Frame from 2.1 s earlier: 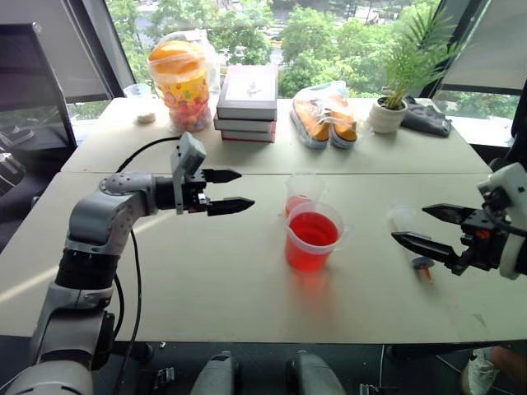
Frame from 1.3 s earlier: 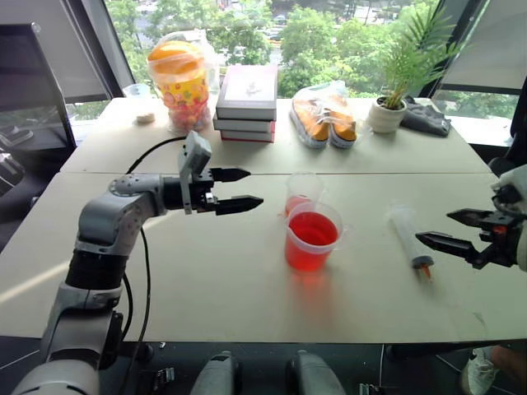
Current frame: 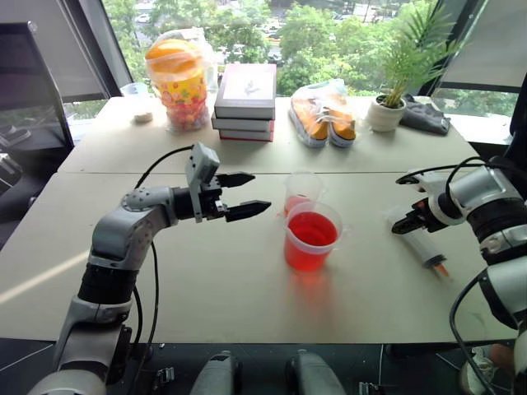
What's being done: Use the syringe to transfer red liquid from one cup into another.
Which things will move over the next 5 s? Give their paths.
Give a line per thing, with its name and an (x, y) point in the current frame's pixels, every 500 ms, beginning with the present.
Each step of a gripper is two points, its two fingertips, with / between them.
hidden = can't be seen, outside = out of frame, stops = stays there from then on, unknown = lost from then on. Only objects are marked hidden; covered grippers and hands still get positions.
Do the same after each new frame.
large clear syringe with orange tip: (416, 237) (420, 184) (377, 171) (332, 190) (325, 194) (326, 193) (325, 190) (324, 186) (321, 180) (322, 163) (336, 101)
left gripper: (255, 177)/(272, 203) (256, 161)/(272, 187) (278, 144)/(290, 172) (304, 130)/(313, 161) (331, 136)/(338, 163) (337, 151)/(340, 156) (338, 144)/(341, 149) (337, 136)/(340, 142) (328, 125)/(331, 135) (297, 122)/(306, 150) (266, 128)/(277, 152)
right gripper: (391, 230)/(405, 219) (398, 174)/(416, 165) (357, 161)/(383, 150) (313, 183)/(340, 170) (306, 188)/(332, 176) (307, 187)/(332, 175) (307, 184)/(332, 173) (306, 184)/(331, 172) (302, 179)/(328, 168) (302, 162)/(330, 150) (316, 94)/(345, 83)

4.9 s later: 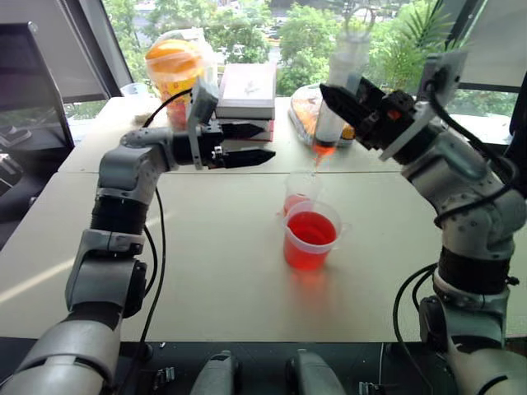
large clear syringe with orange tip: (341, 92) (315, 137) (311, 145) (310, 146) (311, 146) (308, 148) (307, 148) (313, 136) (329, 109) (406, 185) (398, 235)
left gripper: (265, 129)/(276, 153) (269, 123)/(282, 146) (315, 86)/(333, 107) (319, 99)/(322, 103) (320, 101)/(324, 106) (316, 105)/(319, 110) (302, 100)/(310, 113) (273, 112)/(287, 137) (251, 159)/(257, 189) (262, 169)/(265, 201) (258, 181)/(261, 216)
right gripper: (319, 85)/(351, 73) (301, 132)/(324, 124) (298, 141)/(320, 133) (296, 142)/(319, 134) (296, 142)/(319, 134) (294, 142)/(317, 134) (292, 142)/(316, 134) (297, 129)/(322, 120) (312, 98)/(338, 87) (386, 174)/(400, 167) (371, 226)/(379, 217)

